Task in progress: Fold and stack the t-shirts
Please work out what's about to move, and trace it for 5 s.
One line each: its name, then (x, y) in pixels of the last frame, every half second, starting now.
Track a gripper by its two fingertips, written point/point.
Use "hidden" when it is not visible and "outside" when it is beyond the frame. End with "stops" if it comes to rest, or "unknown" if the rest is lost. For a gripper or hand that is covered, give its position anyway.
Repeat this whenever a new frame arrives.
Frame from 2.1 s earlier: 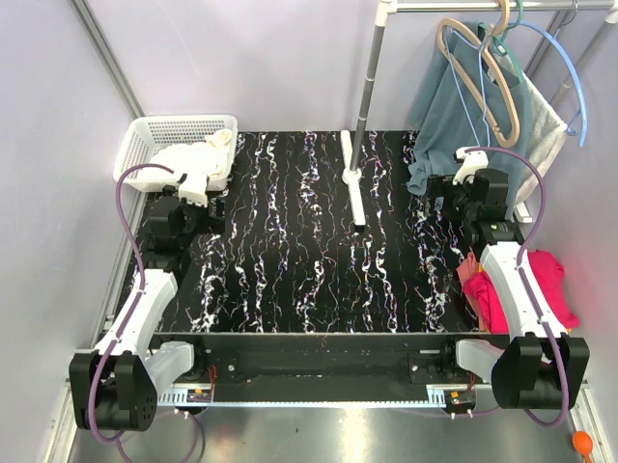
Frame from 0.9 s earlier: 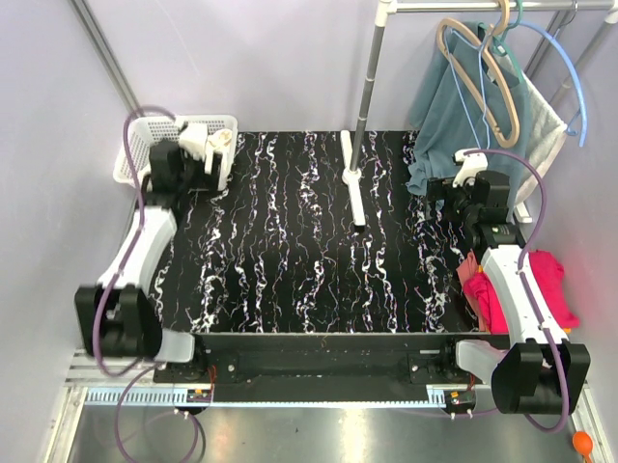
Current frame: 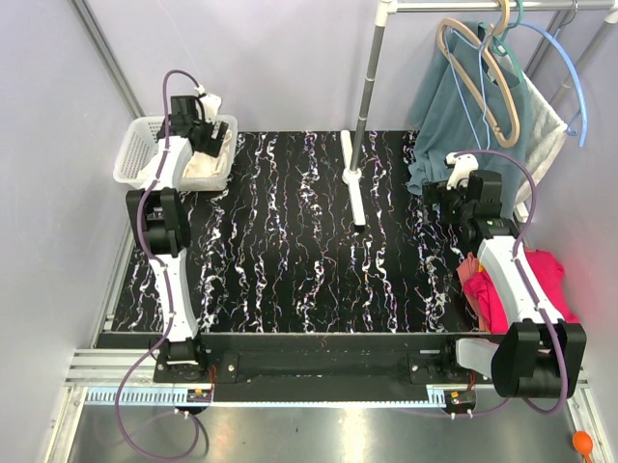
cream t-shirt: (189, 160) (189, 160) (186, 146) (194, 145) (222, 200) (251, 224) (280, 208) (294, 230) (292, 235) (287, 238) (281, 239)
robot's left gripper: (189, 139)/(215, 149) (199, 158)/(211, 163) (198, 143)/(199, 143) (175, 65)/(176, 65) (194, 141)/(195, 141) (237, 154)/(238, 155) (288, 129)/(289, 129) (261, 194)/(263, 195) (233, 199)/(235, 201) (211, 213)/(238, 237) (214, 206)/(239, 229)
robot's right gripper: (422, 207)/(453, 202) (421, 211)/(451, 205) (420, 213)/(451, 207) (419, 213)/(449, 207) (418, 213)/(448, 207) (409, 219)/(437, 214) (394, 226)/(420, 219) (377, 238)/(401, 228) (361, 248)/(384, 235) (352, 250)/(372, 232) (344, 245)/(364, 226)

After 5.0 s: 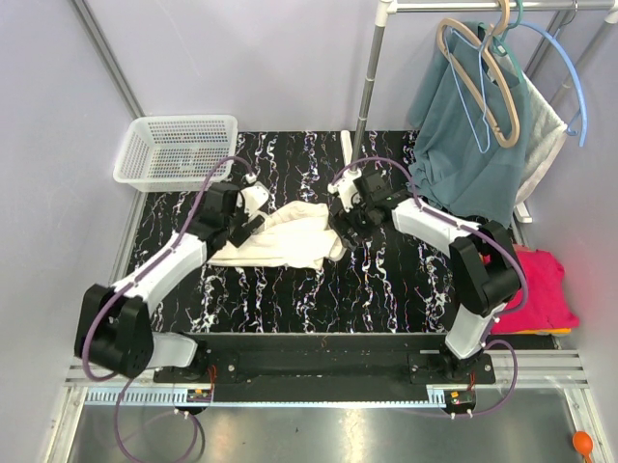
cream t-shirt: (281, 239) (274, 239) (274, 239) (274, 239) (274, 239) (274, 239) (275, 236) (278, 212) (288, 182) (286, 159) (277, 169)
robot's left gripper: (214, 206)/(239, 229) (226, 206)/(243, 223) (231, 213)/(245, 227) (232, 223)/(235, 226) (234, 221)/(234, 221) (232, 216)/(232, 216) (231, 215)/(231, 215) (210, 170)/(210, 170) (180, 126)/(181, 126) (172, 83)/(172, 83) (163, 107)/(163, 107)
robot's right gripper: (344, 245)/(364, 226) (345, 248)/(364, 229) (346, 249)/(365, 230) (347, 250)/(366, 230) (343, 252)/(361, 232) (337, 250)/(353, 232) (340, 243)/(340, 243) (361, 192)/(361, 192) (396, 127)/(396, 127) (403, 101)/(403, 101) (405, 104)/(405, 104)

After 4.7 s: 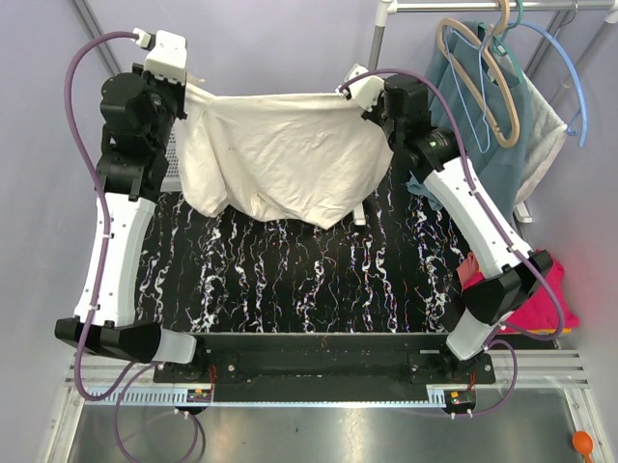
cream t-shirt: (282, 154) (275, 177) (299, 193) (322, 139) (322, 148) (315, 220) (319, 241) (321, 252) stops
robot's left gripper: (170, 75)/(170, 75) (143, 136)/(143, 136) (147, 116)/(148, 116) (187, 34)/(188, 34) (189, 123)/(189, 123) (227, 255)/(228, 255) (209, 276)/(218, 297) (222, 210)/(240, 234) (222, 183)/(241, 201) (226, 166)/(243, 184) (233, 162)/(248, 180)
robot's right gripper: (399, 100)/(399, 100) (426, 110)/(426, 110) (455, 110)/(455, 110) (483, 57)/(483, 57) (473, 116)/(473, 116) (447, 246)/(447, 246) (451, 289)/(466, 266) (439, 245)/(457, 225) (421, 212)/(441, 200) (407, 214)/(424, 205) (402, 205)/(419, 196)

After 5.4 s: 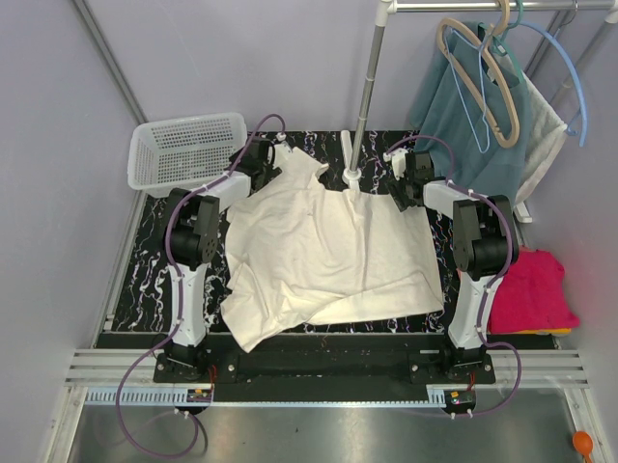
robot's left gripper: (239, 160)/(254, 178) (229, 173)/(243, 192) (198, 168)/(214, 185) (192, 159)/(211, 176) (238, 159)/(256, 180) (258, 160)/(274, 181) (264, 155)/(279, 177) (265, 145)/(278, 167) (260, 139)/(272, 162) (256, 139)/(269, 162) (245, 130)/(263, 153)
robot's right gripper: (402, 203)/(418, 194) (402, 204)/(419, 194) (403, 205)/(419, 195) (403, 206)/(420, 196) (403, 206)/(420, 196) (404, 208)/(421, 198) (410, 207)/(426, 196) (418, 199)/(433, 188) (424, 193)/(439, 182) (425, 188)/(440, 177) (420, 189)/(444, 174)

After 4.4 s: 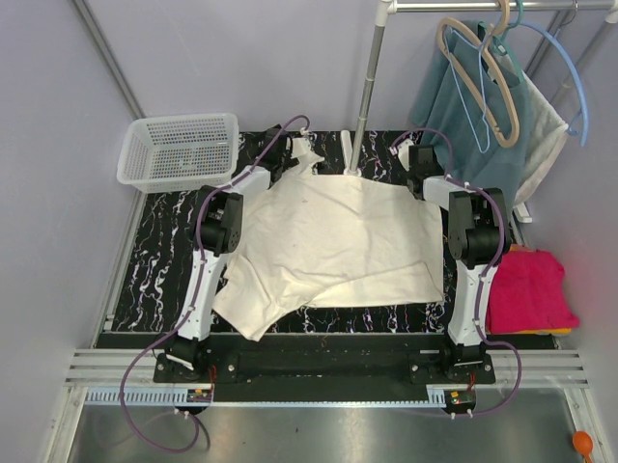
robot's left gripper: (257, 139)/(269, 162) (246, 132)/(264, 155) (234, 165)/(253, 192) (227, 211)/(243, 241) (225, 223)/(239, 254) (224, 223)/(239, 254) (223, 226)/(238, 256) (224, 244)/(238, 275) (244, 288)/(250, 322) (258, 307)/(256, 342) (272, 314)/(265, 349)
robot's right gripper: (425, 188)/(440, 177) (420, 189)/(444, 174) (417, 237)/(436, 221) (415, 265)/(426, 253) (415, 269)/(424, 258) (416, 272)/(423, 264) (419, 269)/(419, 269) (422, 263)/(422, 263) (424, 261)/(424, 261) (425, 254)/(425, 254) (426, 254)/(426, 254)

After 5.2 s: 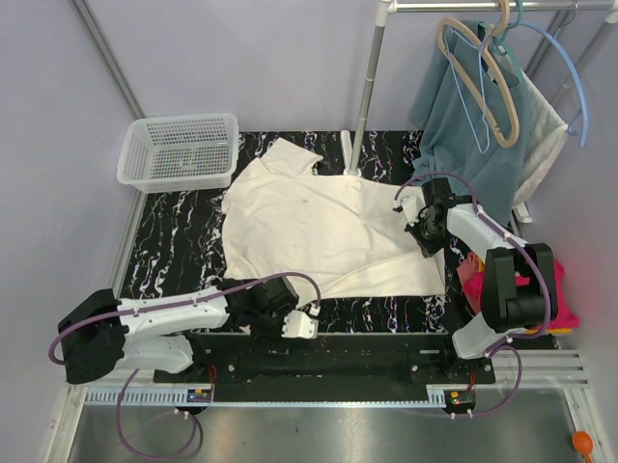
cream t-shirt: (320, 236) (320, 236) (320, 235) (321, 232) (322, 227) stops
robot's left gripper: (275, 313)/(269, 346) (271, 314)/(268, 332) (264, 305)/(264, 306) (268, 270)/(268, 270) (267, 230)/(267, 231) (264, 224)/(264, 224) (270, 220)/(270, 221) (281, 200)/(277, 218) (239, 175)/(246, 208) (238, 237)/(240, 264) (240, 245)/(241, 266)
robot's right gripper: (426, 254)/(426, 254) (426, 254)/(426, 254) (429, 256)/(429, 256) (431, 259)/(431, 259) (434, 257)/(434, 257) (437, 245)/(437, 245) (436, 241)/(436, 241) (433, 242)/(443, 234) (432, 252)/(443, 243) stops

